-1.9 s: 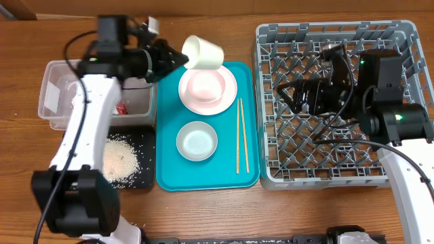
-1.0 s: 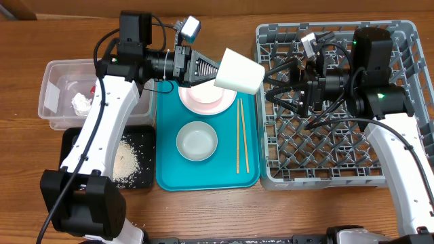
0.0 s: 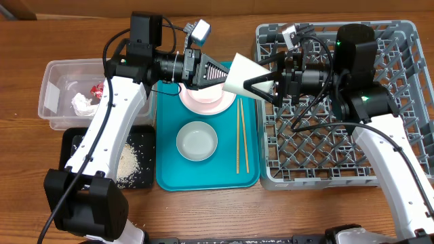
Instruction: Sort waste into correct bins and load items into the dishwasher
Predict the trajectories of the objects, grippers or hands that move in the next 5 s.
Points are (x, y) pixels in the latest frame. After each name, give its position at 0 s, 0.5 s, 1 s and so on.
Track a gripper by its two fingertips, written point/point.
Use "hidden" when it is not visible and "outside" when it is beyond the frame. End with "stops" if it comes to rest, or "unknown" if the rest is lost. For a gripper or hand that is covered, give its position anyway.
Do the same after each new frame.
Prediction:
white cup: (248, 77) (247, 76) (247, 76) (247, 74) (246, 74) (245, 73) (254, 71) (265, 69) (281, 67) (305, 62) (298, 66)
robot's left gripper: (234, 75)/(234, 75) (234, 74)/(234, 74) (234, 74)/(234, 73) (234, 73)/(234, 73) (234, 73)/(234, 73) (233, 73)/(234, 72) (233, 71)/(233, 71) (202, 62)/(205, 57) (184, 89)/(192, 84) (166, 88)/(176, 84) (142, 86)/(158, 83)
robot's right gripper: (246, 85)/(249, 70) (253, 83)/(256, 75) (253, 84)/(256, 77) (254, 84)/(256, 78) (253, 84)/(256, 80) (254, 83)/(255, 79) (252, 81)/(256, 77) (255, 78)/(264, 78) (293, 65)/(313, 70) (305, 71)/(326, 77) (293, 76)/(313, 81)

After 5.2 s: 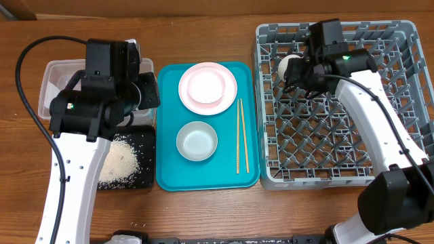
white cup: (292, 69) (288, 68) (286, 68) (284, 70) (282, 73) (281, 76) stops
robot's left gripper: (141, 89)/(156, 86) (140, 90)/(156, 88) (140, 92)/(156, 89) (140, 92)/(156, 89) (140, 92)/(156, 89) (140, 91)/(156, 88) (141, 91)/(156, 88) (141, 93)/(156, 90) (141, 93)/(156, 90) (145, 92)/(161, 89) (157, 91)/(172, 88)
robot's right gripper: (286, 76)/(306, 81) (282, 76)/(301, 79) (281, 75)/(300, 78) (280, 77)/(299, 80) (277, 79)/(296, 83) (274, 79)/(299, 83) (283, 75)/(290, 77) (290, 79)/(291, 79) (275, 70)/(277, 71) (282, 58)/(289, 59) (288, 75)/(311, 80)

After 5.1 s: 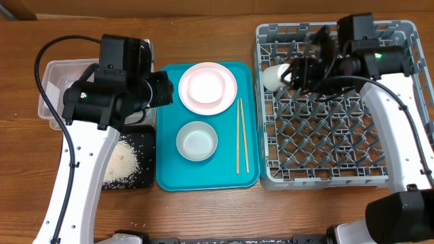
light grey bowl: (197, 141) (197, 141) (197, 141) (197, 141) (197, 141) (202, 139) (226, 115) (263, 76) (299, 37) (308, 40) (312, 52)
robot's left gripper: (157, 90)/(172, 86) (128, 91)/(142, 83) (102, 111)/(137, 93) stops
robot's right gripper: (279, 80)/(299, 84) (208, 124)/(222, 117) (175, 163)/(190, 150) (176, 164)/(189, 153) (183, 160)/(191, 153) (188, 155)/(189, 154) (188, 138)/(188, 138) (259, 29)/(259, 29) (309, 22)/(309, 22) (316, 34)/(316, 34) (321, 40)/(321, 40)

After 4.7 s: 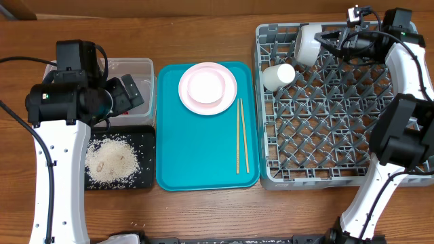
light grey bowl: (308, 45) (315, 56) (319, 62) (319, 62) (320, 65) stops
robot's right gripper: (315, 39)/(315, 39) (330, 38)/(330, 47) (363, 35)/(368, 49) (326, 46)/(326, 46) (319, 56)/(319, 56) (336, 63)/(340, 63) (291, 62)/(318, 71) (273, 71)/(299, 81) (272, 74)/(291, 80) (276, 70)/(292, 74) (278, 71)/(296, 75)

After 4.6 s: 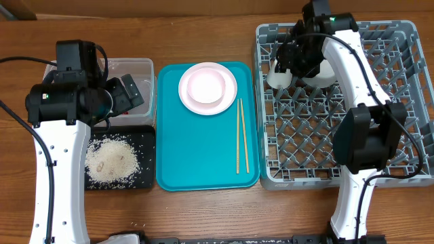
robot's right gripper: (276, 71)/(292, 74) (278, 65)/(297, 69) (222, 70)/(242, 67) (185, 91)/(204, 83) (185, 96)/(200, 89) (186, 98)/(200, 91) (193, 100)/(204, 94) (195, 99)/(205, 94) (201, 106)/(208, 101) (203, 104)/(206, 102) (205, 102)/(205, 102)

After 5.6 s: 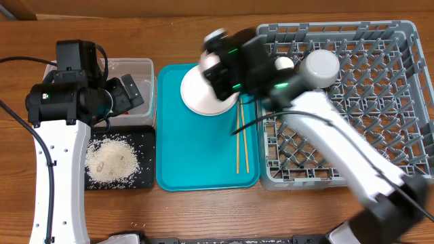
pink bowl: (218, 68) (280, 93) (287, 114) (302, 109) (311, 106) (312, 105) (320, 109) (324, 113) (328, 115) stops
robot's right gripper: (209, 74)/(210, 74) (280, 87)/(280, 87) (293, 105)/(293, 106) (313, 98)/(313, 98) (317, 98)/(317, 98) (316, 96)/(316, 96) (332, 98)/(331, 99) (342, 93)/(342, 97) (362, 74)/(364, 80) (326, 99)/(327, 99) (344, 106)/(345, 106)

